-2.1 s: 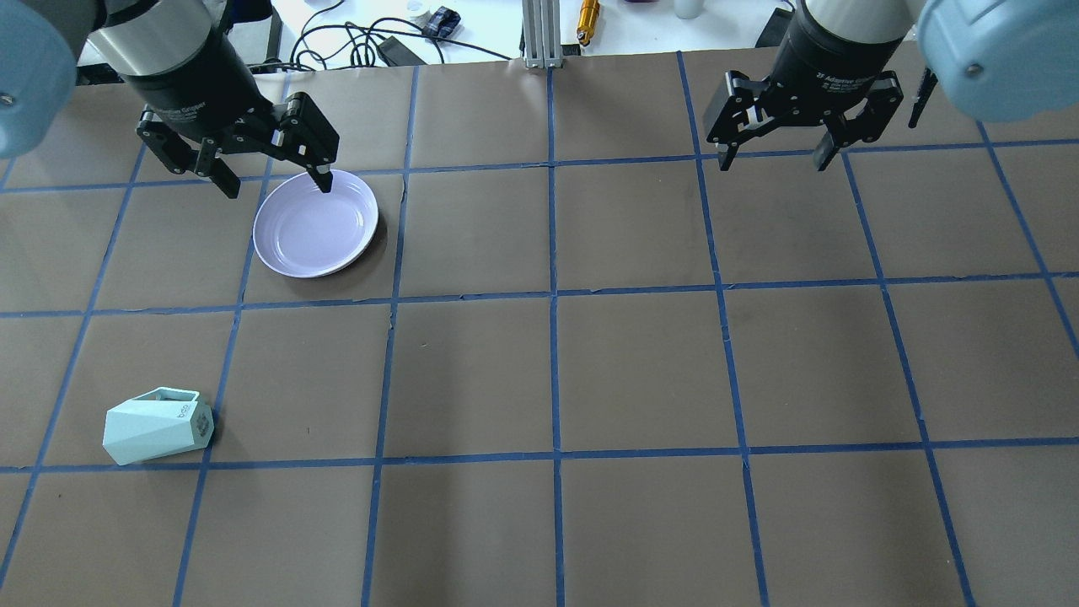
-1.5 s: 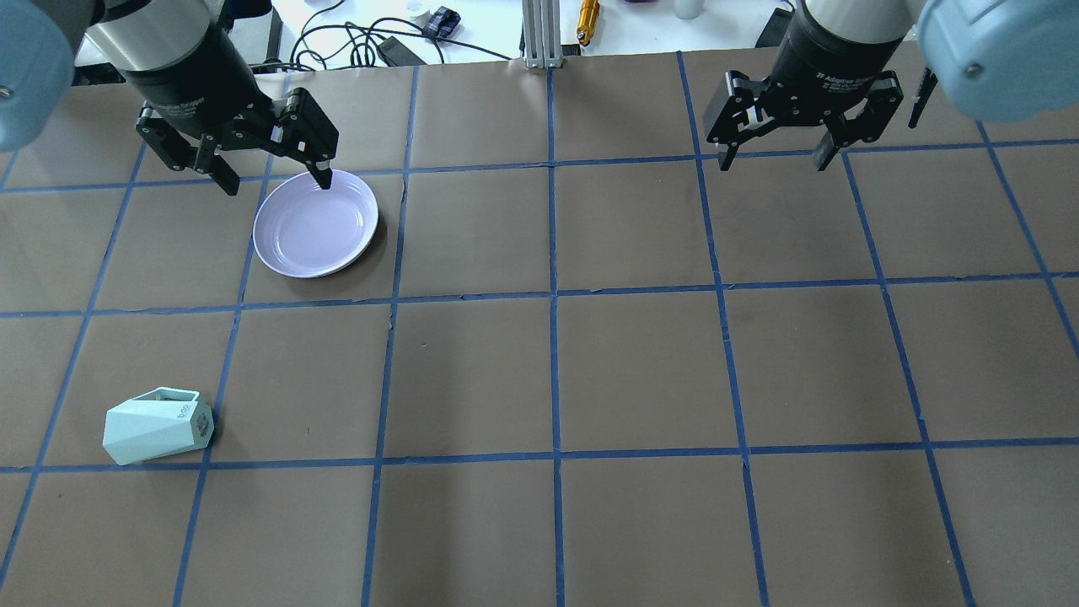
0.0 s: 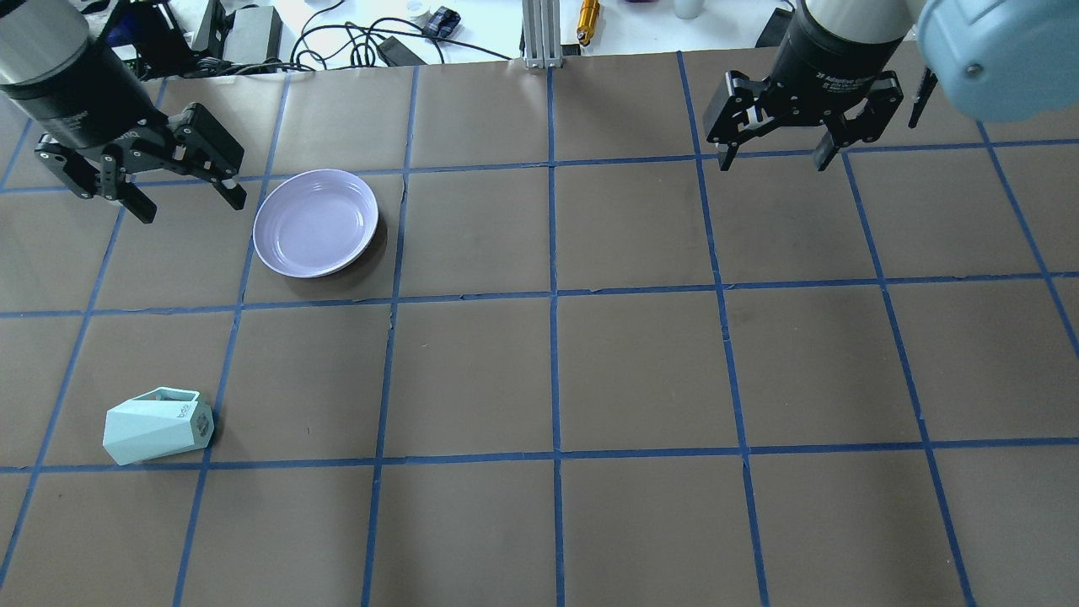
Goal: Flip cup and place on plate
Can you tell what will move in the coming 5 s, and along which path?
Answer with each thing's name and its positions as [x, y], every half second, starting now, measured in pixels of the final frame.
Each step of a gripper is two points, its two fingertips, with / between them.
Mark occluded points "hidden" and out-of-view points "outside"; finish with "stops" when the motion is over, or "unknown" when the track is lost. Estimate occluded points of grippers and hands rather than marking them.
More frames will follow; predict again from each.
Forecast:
mint green faceted cup: [159, 427] [159, 427] [159, 427] [159, 427] [159, 427] [159, 427] [159, 427] [159, 426] [162, 420] [142, 394] [145, 317]
robot's left gripper: [158, 217]/[240, 204] [105, 241]/[179, 223] [41, 292]/[91, 275] [24, 355]/[47, 347] [51, 374]/[62, 371] [100, 400]/[100, 392] [118, 423]/[108, 410] [146, 422]/[133, 409] [142, 415]/[141, 414] [124, 392]/[124, 392] [116, 308]/[116, 307]

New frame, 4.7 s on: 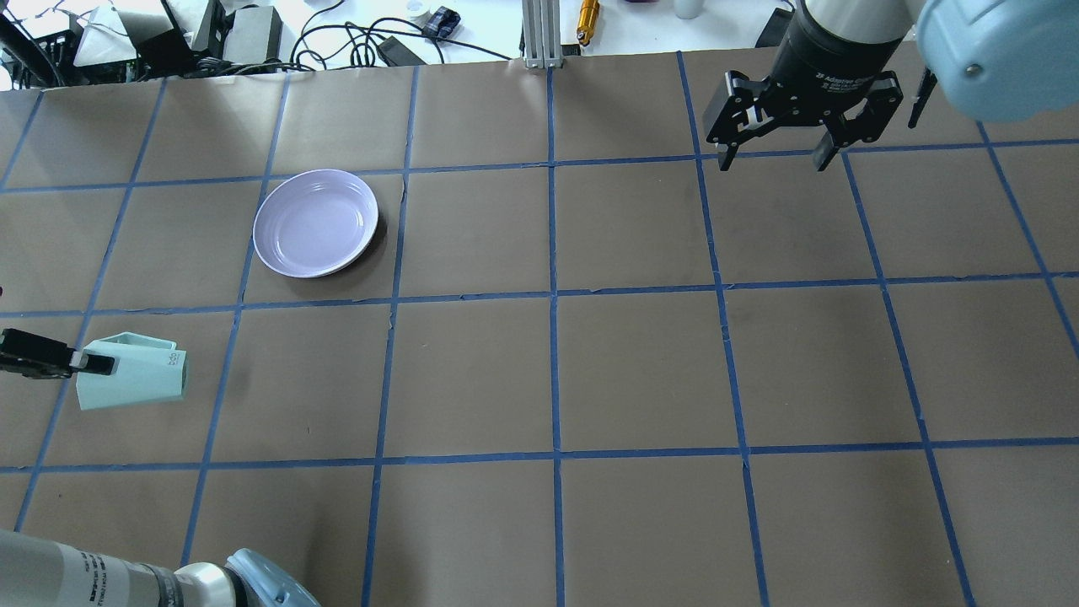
mint green faceted cup: [132, 371] [154, 284] [201, 223] [252, 203] [277, 206] [290, 213] [298, 215] stops
robot's left gripper: [115, 367]/[114, 366] [131, 271]/[132, 270] [209, 216]/[210, 216] [268, 196]/[269, 197] [292, 209]/[294, 210] [310, 214]/[311, 215] [308, 212]/[321, 219] [276, 181]/[325, 204] [251, 171]/[315, 191] [236, 179]/[316, 192] [256, 197]/[345, 203]

